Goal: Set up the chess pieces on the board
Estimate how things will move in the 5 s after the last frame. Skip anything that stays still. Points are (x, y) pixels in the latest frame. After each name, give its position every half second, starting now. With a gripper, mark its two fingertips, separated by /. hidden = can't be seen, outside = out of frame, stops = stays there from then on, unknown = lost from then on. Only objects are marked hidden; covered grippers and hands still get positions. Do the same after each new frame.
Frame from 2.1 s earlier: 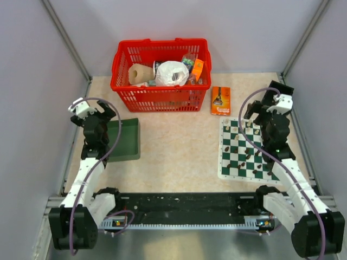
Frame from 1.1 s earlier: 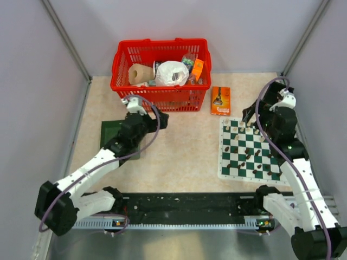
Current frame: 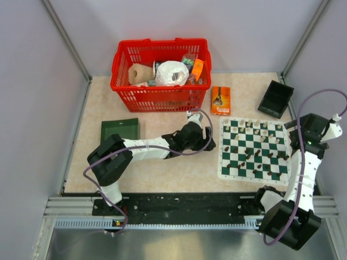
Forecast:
dark chess piece: (255, 172) (255, 172) (255, 172) (255, 172) (255, 172) (255, 172) (255, 172) (255, 172) (255, 172) (253, 172) (248, 172)
dark chess piece: (269, 173) (269, 173) (269, 173) (269, 173) (269, 173) (269, 173) (269, 173) (269, 173) (269, 173) (267, 174) (262, 175)
left gripper: (209, 128)/(212, 149) (215, 134)/(217, 153) (214, 141)/(216, 157) (213, 149)/(215, 161) (214, 153)/(217, 163) (219, 154)/(221, 163) (220, 156)/(222, 163) (222, 158)/(224, 164) (221, 161)/(222, 164) (220, 161)/(220, 164) (215, 160)/(216, 163)
right gripper: (285, 126)/(291, 143) (283, 127)/(290, 143) (282, 126)/(289, 141) (281, 124)/(288, 140) stops

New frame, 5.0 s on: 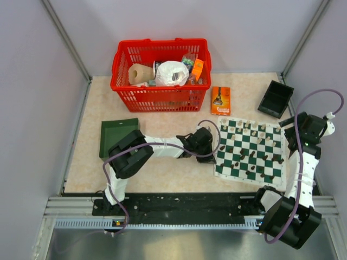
green and white chessboard: (250, 150) (246, 151) (241, 152) (235, 153) (229, 154) (224, 154) (220, 154) (218, 153) stops
dark chess piece: (222, 165) (217, 164) (211, 164) (205, 164) (198, 163) (192, 161) (188, 159) (186, 160) stops
dark chess piece: (233, 166) (227, 166) (221, 166) (215, 165) (208, 165) (201, 164) (197, 163) stops
dark chess piece: (248, 172) (242, 173) (236, 174) (229, 174) (222, 174) (215, 173) (210, 172) stops
dark chess piece: (262, 175) (257, 176) (251, 177) (244, 178) (236, 178) (229, 178) (224, 177) stops
left gripper: (215, 160)/(216, 163) (210, 159)/(211, 162) (205, 159)/(206, 162) (199, 158)/(199, 162) (192, 158)/(192, 161) (186, 156)/(186, 159) (182, 155)/(182, 158) (180, 154)/(180, 158) (178, 153)/(178, 158) (173, 150)/(173, 157) (166, 115)/(169, 134)
right gripper: (280, 124)/(286, 138) (280, 124)/(286, 138) (279, 123)/(286, 137) (275, 122)/(282, 135) (265, 123)/(274, 134) (255, 124)/(266, 134) (252, 124)/(263, 134) (251, 124)/(263, 134) (251, 124)/(263, 134) (242, 122)/(254, 129) (218, 131)/(231, 134)

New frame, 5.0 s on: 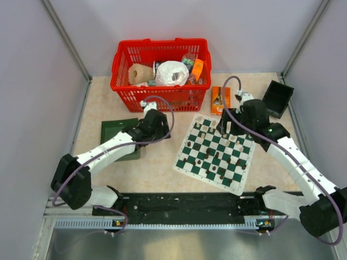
left gripper: (167, 118)/(170, 136) (155, 87)/(161, 107) (148, 91)/(158, 110) (141, 90)/(153, 108) (135, 92)/(146, 110) (129, 92)/(142, 110) (125, 93)/(139, 110) (123, 94)/(138, 111) (121, 95)/(137, 112) stops
right gripper: (219, 131)/(232, 134) (208, 132)/(222, 134) (204, 130)/(218, 134) (190, 141)/(199, 141) (181, 155)/(188, 155) (182, 159)/(187, 159) (183, 160)/(187, 159) (183, 160)/(186, 160) (183, 159)/(186, 159) stops

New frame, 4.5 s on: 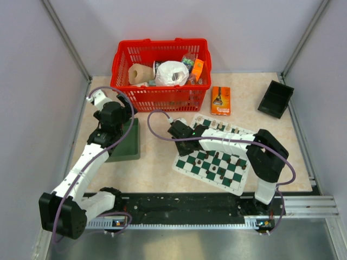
right gripper: (181, 156)/(184, 155) (181, 157)/(185, 156) (182, 158)/(185, 157) (187, 160)/(191, 159) (191, 163)/(197, 161) stops

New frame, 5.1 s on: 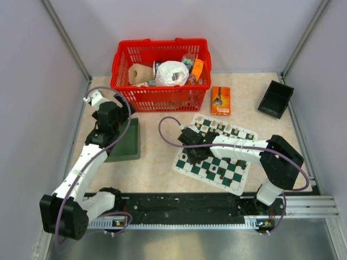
right gripper: (191, 164)/(196, 162) (192, 164)/(196, 163) (192, 164)/(196, 163) (191, 161)/(195, 161) (190, 160)/(193, 160) (190, 161)/(193, 160) (189, 161)/(194, 159) (193, 159)/(200, 159) (202, 167)/(210, 166) (204, 172)/(211, 171) (205, 173)/(210, 172)

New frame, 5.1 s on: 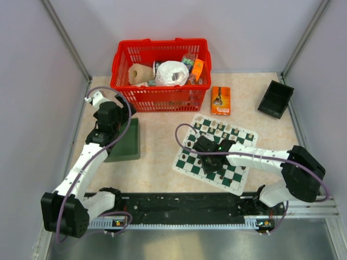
right gripper: (205, 173)/(209, 172) (205, 171)/(209, 171) (205, 168)/(209, 167) (205, 166)/(208, 165) (204, 166)/(209, 165) (204, 166)/(210, 165) (213, 171)/(220, 171) (218, 176)/(225, 175) stops

